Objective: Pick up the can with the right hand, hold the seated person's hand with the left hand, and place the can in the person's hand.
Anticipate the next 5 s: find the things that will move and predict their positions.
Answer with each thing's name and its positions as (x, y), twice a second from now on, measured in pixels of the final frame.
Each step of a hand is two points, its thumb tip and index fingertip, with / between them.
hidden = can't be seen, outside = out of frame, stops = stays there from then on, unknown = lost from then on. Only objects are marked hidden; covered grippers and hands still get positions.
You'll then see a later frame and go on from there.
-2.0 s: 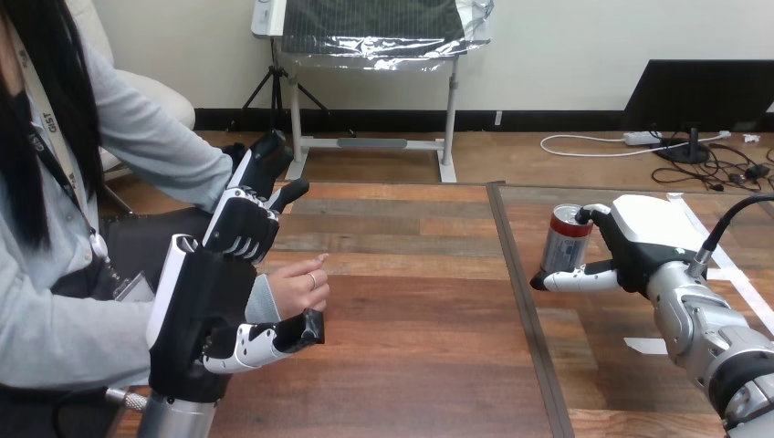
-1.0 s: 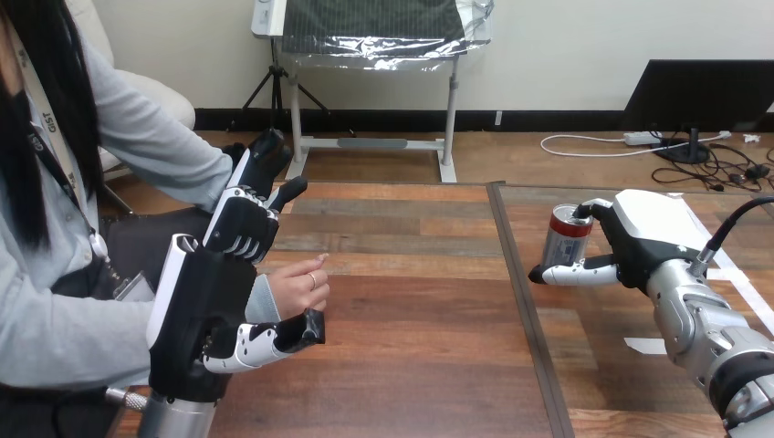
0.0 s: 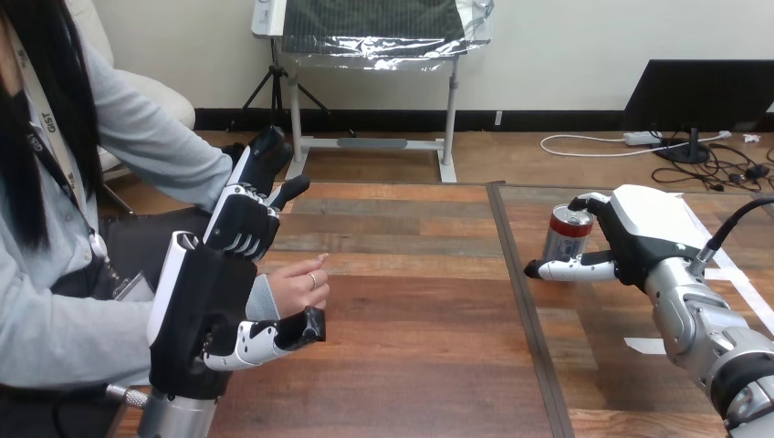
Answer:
right robot hand: (526, 270)/(570, 207) (525, 271)/(567, 206) (530, 272)/(571, 206) (536, 270)/(579, 202) (542, 265)/(590, 191) (546, 260)/(602, 180) (551, 259)/(612, 176) (554, 263)/(617, 181) (555, 266)/(617, 191) (555, 266)/(615, 201) (555, 267)/(612, 207)

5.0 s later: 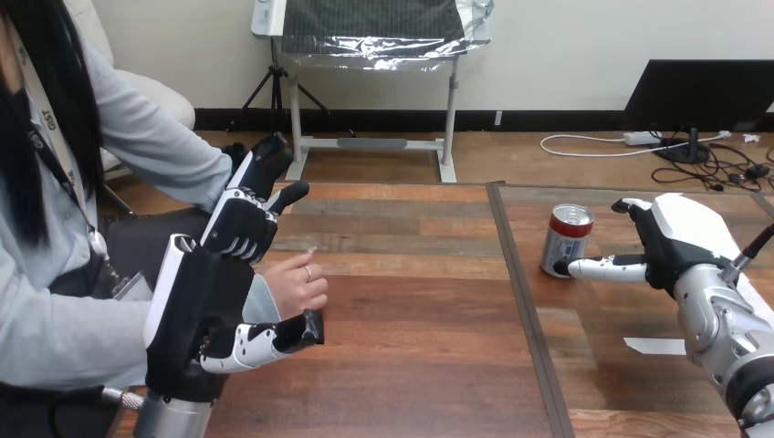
right robot hand: (555, 267)/(612, 207) (555, 266)/(614, 208) (558, 249)/(623, 200) (560, 227)/(633, 188) (555, 221)/(631, 182) (549, 223)/(625, 182) (544, 225)/(620, 183) (542, 224)/(619, 177) (538, 225)/(614, 172) (524, 237)/(593, 168) (516, 250)/(576, 174)
person's hand with ring: (314, 249)/(321, 269) (316, 249)/(321, 270) (317, 250)/(322, 271) (317, 250)/(323, 271) (318, 250)/(323, 271) (318, 250)/(323, 271) (318, 250)/(323, 271) (317, 249)/(324, 270) (312, 247)/(323, 265) (300, 240)/(316, 251) (301, 235)/(329, 239)

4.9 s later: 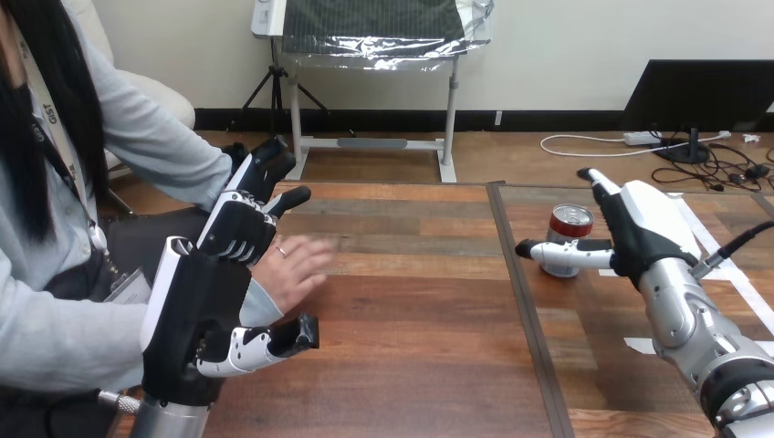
right robot hand: (516, 248)/(578, 173) (514, 257)/(569, 180) (513, 265)/(562, 187) (513, 268)/(560, 194) (513, 272)/(558, 202) (514, 275)/(556, 208) (517, 274)/(558, 209) (520, 274)/(562, 211) stops
person's hand with ring: (302, 238)/(331, 243) (298, 222)/(320, 222) (292, 203)/(309, 199) (283, 176)/(303, 172) (274, 149)/(296, 145) (273, 142)/(297, 141) (285, 187)/(308, 196) (306, 236)/(312, 252) (319, 261)/(317, 279) (327, 276)/(323, 296) (324, 275)/(323, 294)

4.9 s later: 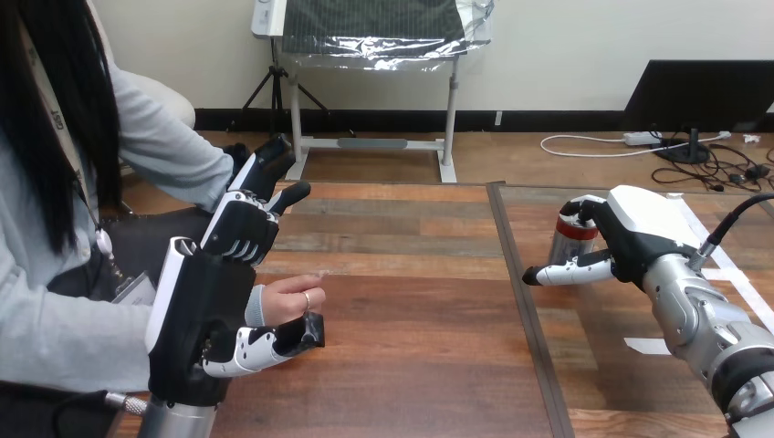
robot's left hand: (286, 220) (287, 220) (286, 218) (287, 218) (288, 217) (290, 218) (292, 218) (294, 215) (293, 210) stops

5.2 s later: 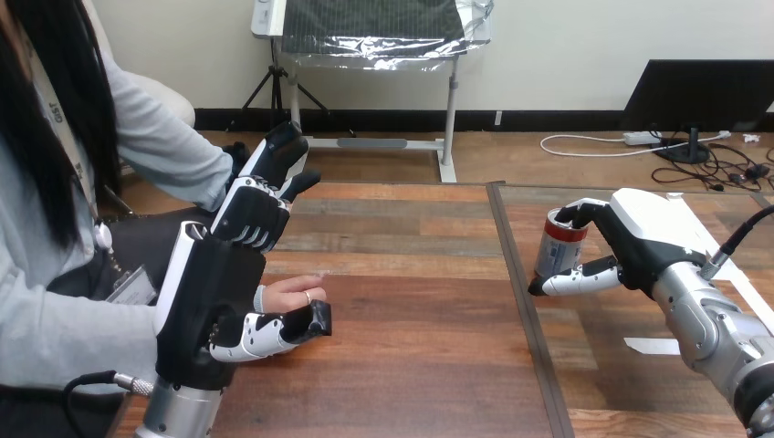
right robot hand: (531, 289)/(558, 218) (532, 290)/(558, 219) (536, 288)/(561, 214) (531, 292)/(554, 218) (529, 289)/(551, 216) (530, 289)/(551, 215) (536, 293)/(556, 212) (538, 290)/(563, 201) (538, 282)/(572, 186) (541, 276)/(584, 184) (549, 276)/(596, 190)

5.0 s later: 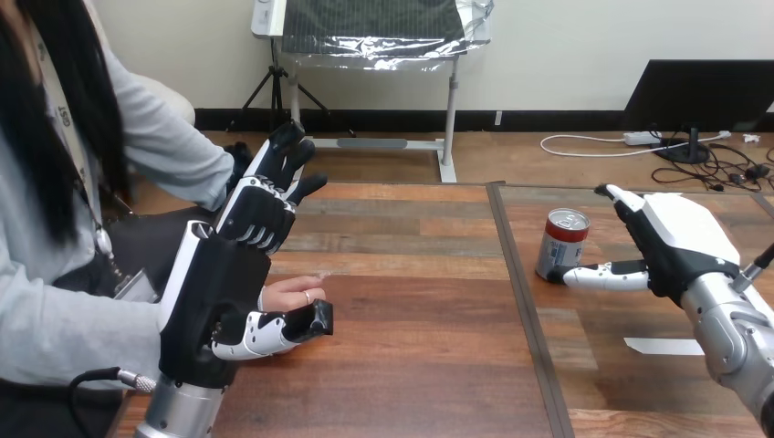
right robot hand: (549, 276)/(596, 190) (548, 284)/(595, 201) (547, 291)/(594, 213) (545, 299)/(593, 224) (544, 304)/(589, 227) (544, 305)/(589, 227) (543, 306)/(588, 225) (542, 305)/(587, 223) (542, 304)/(587, 221) (540, 298)/(586, 212) (536, 288)/(584, 198)
person's hand with ring: (328, 275)/(324, 294) (328, 275)/(325, 294) (329, 275)/(325, 294) (329, 275)/(325, 294) (329, 275)/(325, 294) (328, 275)/(324, 294) (328, 275)/(324, 294) (329, 275)/(325, 294) (330, 276)/(325, 294) (328, 227)/(330, 242) (325, 147)/(337, 156)

